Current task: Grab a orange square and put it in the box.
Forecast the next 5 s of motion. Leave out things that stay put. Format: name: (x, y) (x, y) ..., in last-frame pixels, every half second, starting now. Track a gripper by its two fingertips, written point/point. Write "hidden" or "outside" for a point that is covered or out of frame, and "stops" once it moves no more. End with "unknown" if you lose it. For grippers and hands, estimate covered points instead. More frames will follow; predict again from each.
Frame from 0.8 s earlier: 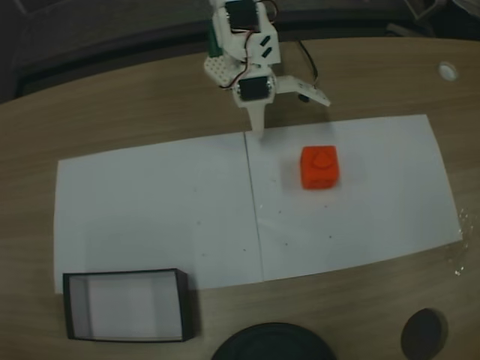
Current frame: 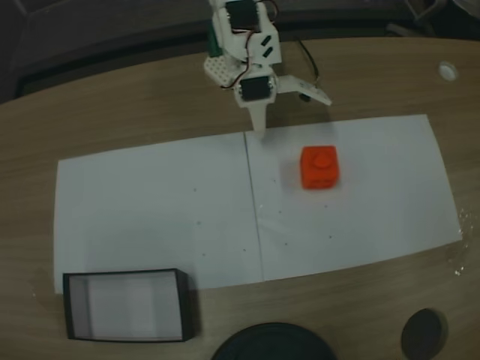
orange block: (319, 167) (319, 167) (319, 167) (319, 167) (319, 167) (319, 167) (319, 166) (281, 181) (170, 214) (161, 227) (137, 282)
gripper: (261, 137)/(261, 137) (262, 138)/(262, 138) (290, 100)/(300, 102) (316, 118)/(339, 155) (315, 128)/(337, 173) (306, 137)/(324, 184) (306, 146)/(322, 189) (303, 156)/(310, 182) (177, 202)/(170, 231) (158, 217)/(151, 241) (136, 278)/(125, 304)

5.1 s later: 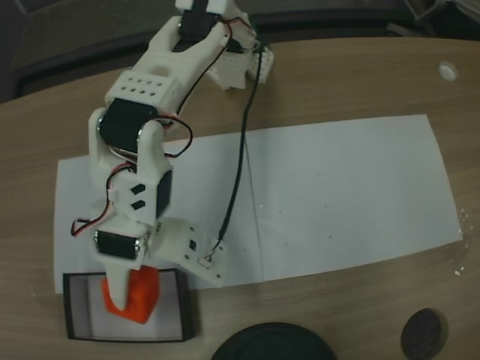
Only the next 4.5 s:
orange block: (132, 293) (124, 295) (137, 319) (145, 312) stops
black box with white interior: (126, 306) (126, 306) (128, 321) stops
gripper: (132, 281)/(121, 307) (124, 283)/(113, 308) (113, 277)/(95, 310) (138, 219)/(138, 219) (181, 122)/(181, 122) (234, 63)/(234, 63) (240, 78)/(240, 78) (246, 121)/(246, 121) (252, 136)/(252, 136) (253, 136)/(253, 136)

